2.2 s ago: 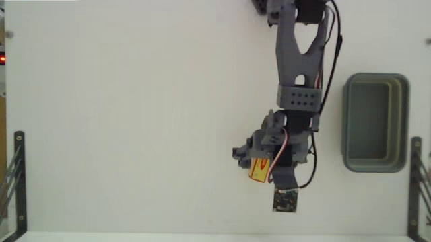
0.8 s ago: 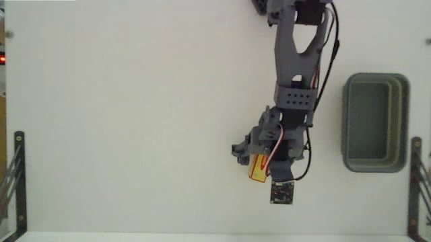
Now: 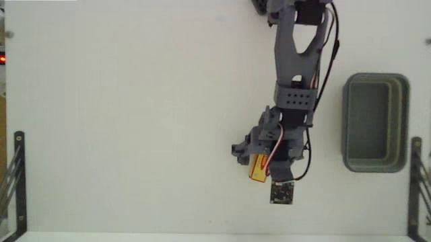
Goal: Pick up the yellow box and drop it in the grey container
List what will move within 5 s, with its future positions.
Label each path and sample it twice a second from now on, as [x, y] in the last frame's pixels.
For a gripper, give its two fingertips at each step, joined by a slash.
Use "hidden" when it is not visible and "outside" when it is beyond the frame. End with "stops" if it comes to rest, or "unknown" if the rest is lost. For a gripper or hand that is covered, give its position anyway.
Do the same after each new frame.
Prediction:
gripper: [274, 165]/[277, 115] [274, 166]/[276, 118] [274, 166]/[276, 120] [273, 166]/[276, 122] [273, 166]/[276, 125] [273, 166]/[275, 128] [273, 167]/[275, 130] [273, 167]/[275, 133] [273, 167]/[275, 135] [273, 167]/[275, 138] [273, 167]/[274, 141]

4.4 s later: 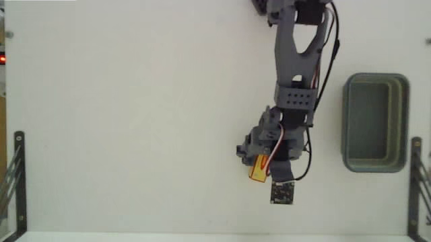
yellow box: [262, 159] [262, 159] [262, 159] [262, 159] [263, 159] [263, 160] [263, 160] [263, 160] [264, 160] [265, 161] [269, 167]
gripper: [273, 167]/[275, 137] [273, 167]/[274, 140] [273, 168]/[274, 143] [273, 168]/[274, 145] [273, 168]/[274, 148] [273, 168]/[274, 151] [273, 168]/[273, 153] [273, 168]/[273, 156] [273, 166]/[273, 155] [274, 169]/[275, 157] [280, 176]/[280, 164]

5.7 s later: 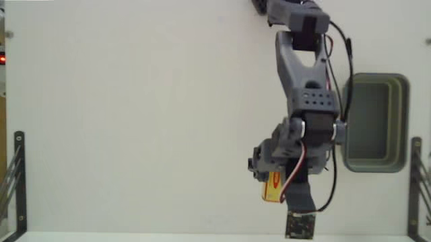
yellow box: [274, 174] [278, 173] [296, 169] [324, 163] [351, 152] [370, 139] [377, 135] [382, 133] [387, 130] stops
gripper: [285, 182]/[286, 168] [289, 182]/[289, 168] [309, 178]/[308, 164] [341, 170]/[338, 157] [371, 157]/[365, 145] [387, 141]/[380, 130] [398, 136]/[390, 126] [399, 136]/[390, 126] [401, 134]/[362, 83] stops

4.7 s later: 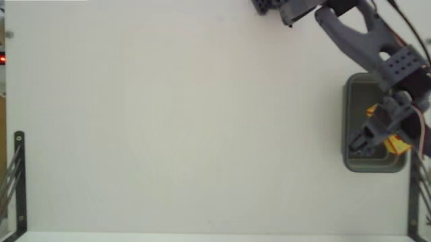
yellow box: [389, 129] [389, 129] [389, 129] [389, 129] [376, 120] [370, 116] stops
gripper: [401, 134]/[362, 83] [401, 134]/[362, 83] [401, 134]/[362, 83] [401, 134]/[362, 83] [401, 134]/[362, 83] [401, 134]/[362, 83] [400, 133]/[360, 81] [383, 133]/[348, 79] [356, 130]/[330, 74] [326, 121]/[312, 64] [304, 110]/[299, 54]

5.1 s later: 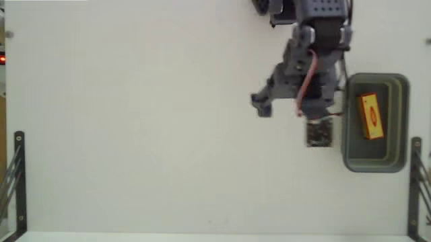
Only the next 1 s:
gripper: [301, 108]/[297, 52] [293, 102]/[292, 47] [293, 102]/[293, 48]

